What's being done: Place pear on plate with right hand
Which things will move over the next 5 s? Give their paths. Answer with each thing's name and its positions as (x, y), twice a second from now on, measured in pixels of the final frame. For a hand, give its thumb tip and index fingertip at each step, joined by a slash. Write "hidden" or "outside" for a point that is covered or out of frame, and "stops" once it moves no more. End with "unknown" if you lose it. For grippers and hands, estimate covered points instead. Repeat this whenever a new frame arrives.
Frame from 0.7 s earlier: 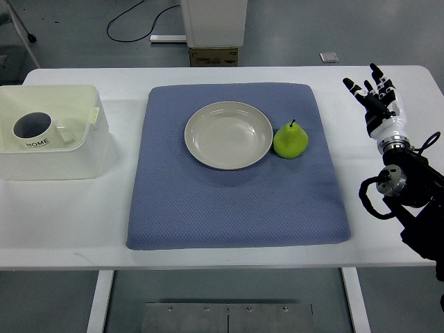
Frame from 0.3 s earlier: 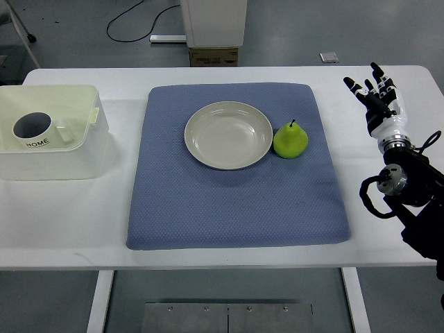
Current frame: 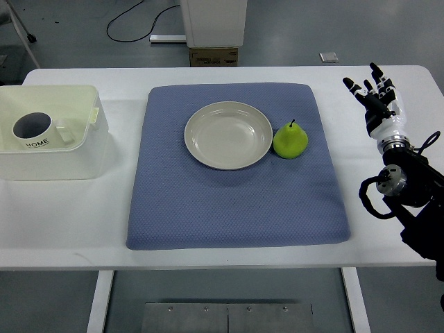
five-fingered robot hand: (343, 79)/(370, 64) (341, 76)/(368, 59) (341, 71)/(368, 55) (343, 64)/(371, 48) (338, 62)/(365, 44) (322, 72)/(349, 49) (302, 86)/(326, 56) (285, 108)/(305, 72) (279, 126)/(296, 90) (277, 140)/(293, 104) (274, 142)/(289, 106)

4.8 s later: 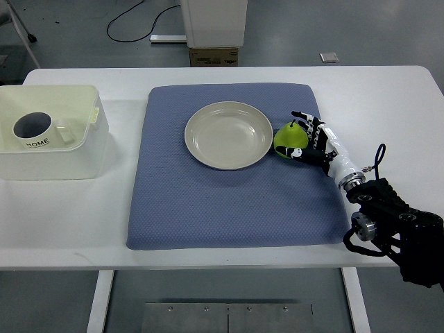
green pear: (291, 141) (284, 121) (277, 102) (264, 97) (246, 102) (235, 117) (238, 125) (236, 136) stops
five-fingered robot hand: (276, 148)/(292, 112) (270, 129)/(285, 96) (263, 110)/(278, 79) (250, 106)/(263, 75) (232, 112)/(244, 79) (221, 129)/(230, 95) (224, 136)/(234, 104) (223, 141)/(233, 100) (234, 130)/(246, 90) (262, 110)/(280, 76) (282, 94)/(305, 67)

